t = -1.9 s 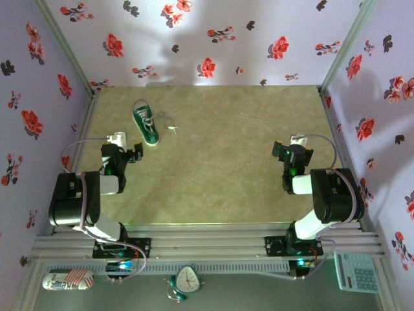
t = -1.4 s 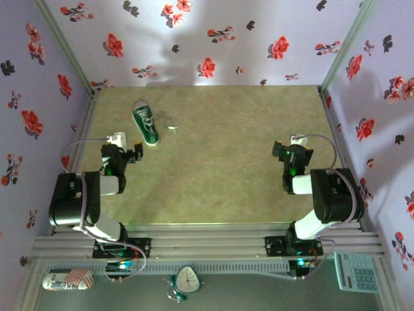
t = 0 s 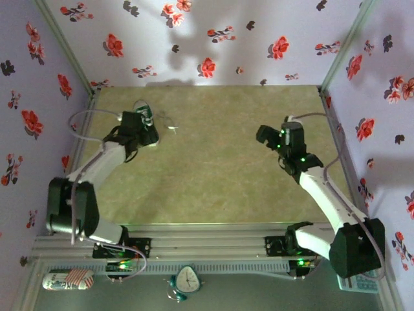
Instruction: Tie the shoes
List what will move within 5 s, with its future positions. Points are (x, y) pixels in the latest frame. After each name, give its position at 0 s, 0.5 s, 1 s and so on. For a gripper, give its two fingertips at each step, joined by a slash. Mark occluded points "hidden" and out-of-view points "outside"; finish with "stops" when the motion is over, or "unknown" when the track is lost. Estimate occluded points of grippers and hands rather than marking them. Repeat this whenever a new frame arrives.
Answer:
green sneaker with white laces: (146, 123) (146, 123) (146, 123) (164, 109) (192, 93) (229, 96) (218, 129) (201, 140) (191, 151) stops
robot's left gripper: (130, 140)/(151, 133) (143, 138)/(158, 134) (149, 135)/(155, 134) (149, 131)/(150, 131) (180, 109)/(181, 110) (236, 112)/(238, 112) (215, 135)/(216, 136) (199, 151)/(201, 151) (184, 162)/(196, 163) (178, 156)/(201, 156) (170, 157)/(191, 155)
robot's right gripper: (264, 130)/(284, 138) (251, 136)/(272, 140) (255, 135)/(277, 139) (264, 134)/(285, 138) (276, 138)/(297, 144) (316, 146)/(336, 160) (303, 147)/(323, 159) (273, 149)/(293, 156) (262, 154)/(282, 159) (251, 151)/(263, 152) (237, 153)/(251, 151)

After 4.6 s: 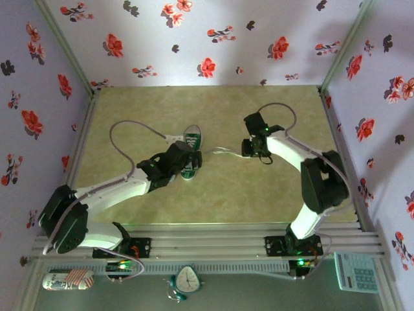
robot's left gripper: (175, 156)/(197, 154) (168, 158)/(189, 155) (168, 160)/(188, 158) (168, 161)/(188, 159) (166, 159)/(187, 157) (163, 156)/(185, 155) (160, 148)/(182, 152) (176, 140)/(197, 150) (201, 124)/(216, 138) (214, 128)/(219, 133) (184, 115)/(185, 115)
robot's right gripper: (247, 152)/(259, 152) (237, 153)/(250, 151) (238, 157)/(251, 153) (241, 159)/(250, 156) (244, 165)/(244, 165) (235, 151)/(235, 151) (236, 139)/(236, 139) (223, 131)/(224, 131) (221, 134)/(221, 134) (222, 135)/(222, 135) (232, 139)/(243, 136)

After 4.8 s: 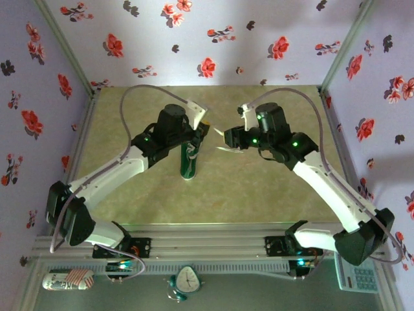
green sneaker with white laces: (191, 152) (191, 152) (191, 152) (191, 152) (191, 152) (191, 152) (195, 155) (205, 159) (209, 161) stops
robot's left gripper: (208, 123)/(208, 124) (160, 111)/(160, 111) (148, 117)/(148, 116) (149, 122)/(149, 122) (153, 127)/(153, 127) (152, 124)/(153, 124) (151, 118)/(152, 118) (160, 122)/(160, 122) (168, 130)/(169, 130) (174, 126)/(175, 126) (187, 116)/(188, 116)
robot's right gripper: (225, 134)/(234, 132) (229, 153)/(240, 148) (226, 150)/(236, 145) (228, 154)/(234, 150) (237, 154)/(237, 154) (237, 132)/(237, 132) (241, 124)/(242, 124) (251, 129)/(252, 129) (258, 139)/(258, 139) (241, 140)/(241, 139) (224, 132)/(224, 132)

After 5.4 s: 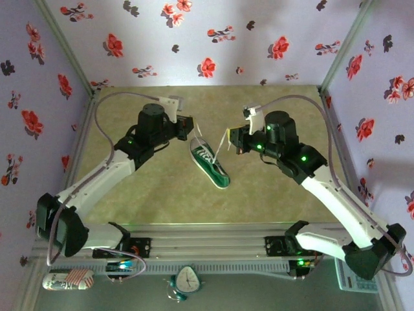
robot's left gripper: (193, 119)/(194, 119) (208, 118)/(208, 118) (201, 146)/(202, 146) (192, 167)/(211, 176) (190, 155)/(210, 166) (194, 145)/(211, 154) (208, 149)/(208, 149) (186, 151)/(187, 151) stops
robot's right gripper: (229, 131)/(229, 131) (241, 139)/(241, 138) (237, 142)/(237, 142) (233, 141)/(233, 141) (222, 143)/(223, 143) (215, 151)/(215, 151) (216, 152)/(216, 152) (221, 168)/(224, 166) (212, 193)/(216, 191) (213, 193)/(218, 190) (215, 194)/(220, 191)

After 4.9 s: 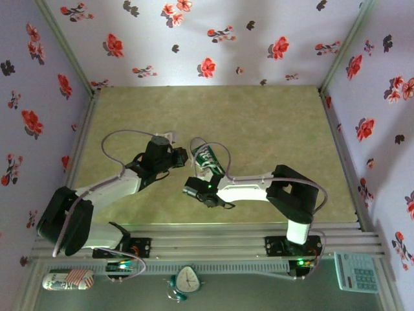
robot's left gripper: (186, 152)/(186, 152) (186, 152)/(186, 152) (188, 153)/(188, 153) (191, 153)/(191, 153) (200, 160)/(201, 160) (199, 170)/(206, 173) (188, 171)/(201, 178) (205, 164)/(214, 180) (217, 172)/(217, 172) (213, 164)/(213, 164) (213, 156)/(213, 157)
robot's right gripper: (215, 194)/(221, 191) (215, 193)/(217, 193) (216, 186)/(217, 186) (219, 174)/(220, 174) (227, 171)/(228, 171) (238, 167)/(238, 167) (232, 167)/(233, 167) (220, 171)/(221, 171) (221, 171)/(221, 170) (234, 158)/(245, 154) (227, 164)/(228, 164)

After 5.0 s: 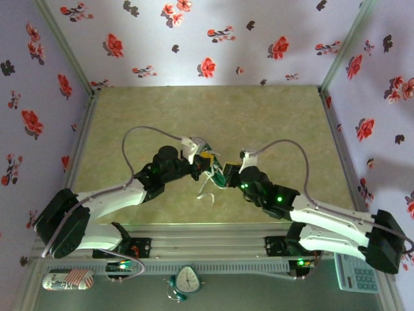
robot's left gripper: (213, 156)/(213, 157) (214, 160)/(215, 160) (215, 163)/(215, 163) (218, 166)/(218, 166) (219, 167)/(219, 168) (218, 170)/(219, 171) (219, 171)/(219, 171) (219, 171)/(219, 172) (208, 159)/(216, 171) (191, 161)/(203, 163) (198, 168)/(207, 169)
robot's right gripper: (226, 164)/(228, 164) (207, 145)/(210, 145) (218, 148)/(225, 147) (211, 158)/(214, 154) (217, 158)/(219, 154) (215, 168)/(216, 163) (212, 169)/(213, 165) (211, 167)/(211, 167) (217, 159)/(217, 159) (227, 166)/(228, 166) (228, 166)/(229, 166)

